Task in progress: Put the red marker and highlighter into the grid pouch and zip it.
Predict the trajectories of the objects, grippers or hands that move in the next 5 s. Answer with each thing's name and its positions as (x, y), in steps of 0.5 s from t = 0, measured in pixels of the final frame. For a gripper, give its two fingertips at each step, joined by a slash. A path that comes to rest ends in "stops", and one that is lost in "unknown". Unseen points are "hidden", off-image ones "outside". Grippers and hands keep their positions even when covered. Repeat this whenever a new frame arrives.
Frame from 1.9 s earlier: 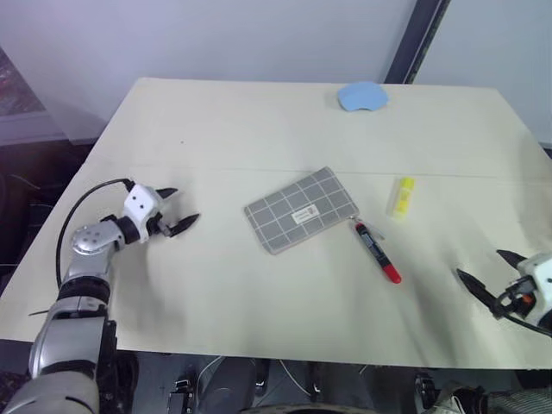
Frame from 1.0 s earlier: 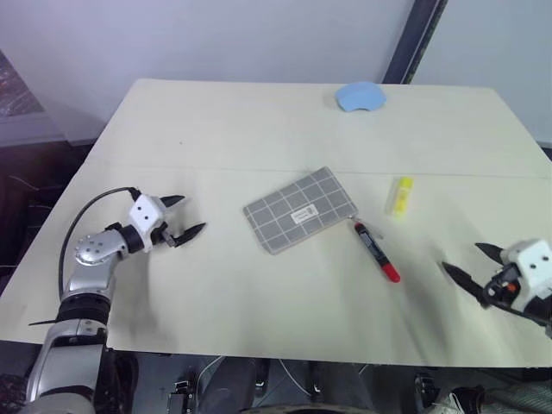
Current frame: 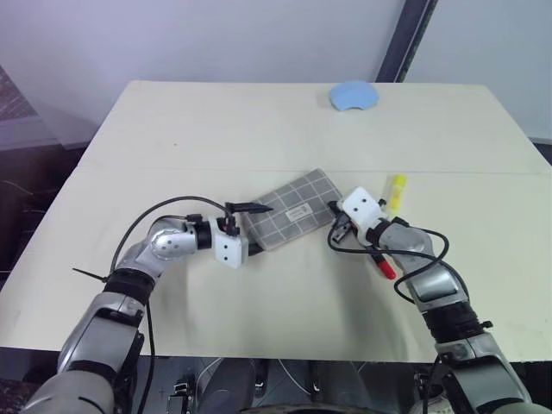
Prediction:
gray grid pouch: (295, 210) (295, 211) (293, 208) (288, 201) (284, 198) (283, 196) (282, 193) (265, 174) (271, 169) (283, 169) (297, 180)
left gripper: (274, 209)/(268, 247) (278, 213)/(272, 249) (279, 219)/(270, 243) (273, 220)/(265, 232) (270, 218)/(263, 228) (268, 216)/(261, 226) (269, 215)/(260, 225) (270, 215)/(261, 225) (273, 214)/(263, 224) (276, 212)/(266, 223) (280, 210)/(269, 221)
right gripper: (327, 204)/(331, 201) (328, 204)/(332, 202) (331, 204)/(340, 197) (334, 202)/(359, 184) (330, 209)/(350, 196) (333, 209)/(339, 204) (305, 214)/(310, 209) (277, 224)/(280, 219) (275, 226)/(277, 221) (278, 226)/(281, 220) (281, 227)/(284, 222)

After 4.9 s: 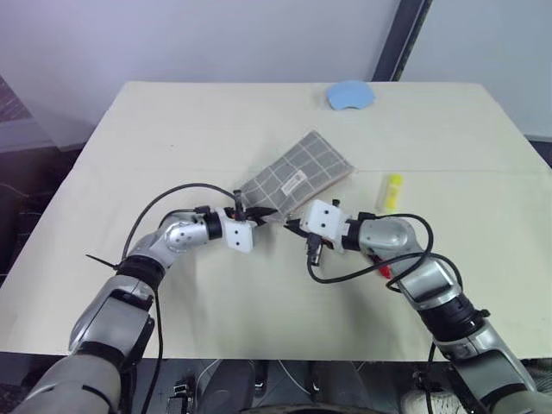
gray grid pouch: (296, 177) (300, 191) (294, 189) (296, 190) (298, 191) (301, 191) (303, 195) (305, 199) (311, 204) (305, 199) (303, 193)
yellow highlighter: (393, 194) (393, 194) (393, 194) (392, 193) (390, 191) (380, 192) (354, 201) (328, 210) (315, 210) hidden hidden
right gripper: (283, 226)/(286, 221) (273, 230)/(277, 225) (312, 235)/(336, 204) (342, 220)/(361, 201) (372, 204)/(387, 198) (375, 199)/(386, 195) (350, 208)/(356, 199) (326, 217)/(326, 202) (311, 228)/(325, 192) (332, 247)/(359, 217) (359, 257)/(379, 246)

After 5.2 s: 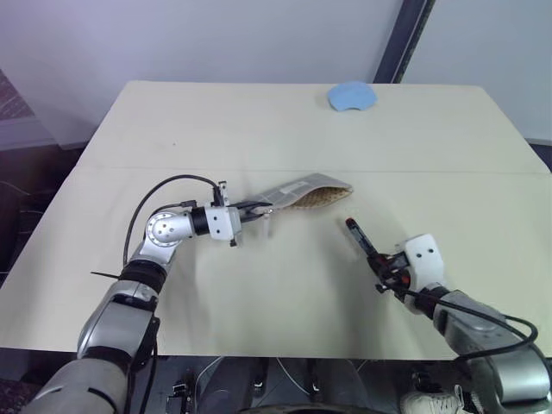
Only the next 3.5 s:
gray grid pouch: (304, 193) (309, 200) (316, 209) (323, 212) (338, 203) (327, 197) (327, 199) (328, 206)
red marker: (369, 248) (345, 230) (315, 217) (298, 213) hidden hidden hidden hidden
left gripper: (273, 204)/(267, 213) (280, 208)/(274, 218) (290, 214)/(281, 224) (291, 215)/(281, 225) (310, 208)/(301, 218) (307, 207)/(296, 217) (303, 207)/(292, 218) (293, 208)/(283, 220)
right gripper: (367, 258)/(379, 253) (343, 236)/(353, 230) (310, 218)/(319, 210) (320, 234)/(340, 190) (294, 270)/(318, 245) (289, 223)/(310, 216) (311, 221)/(317, 218) (368, 222)/(374, 218)

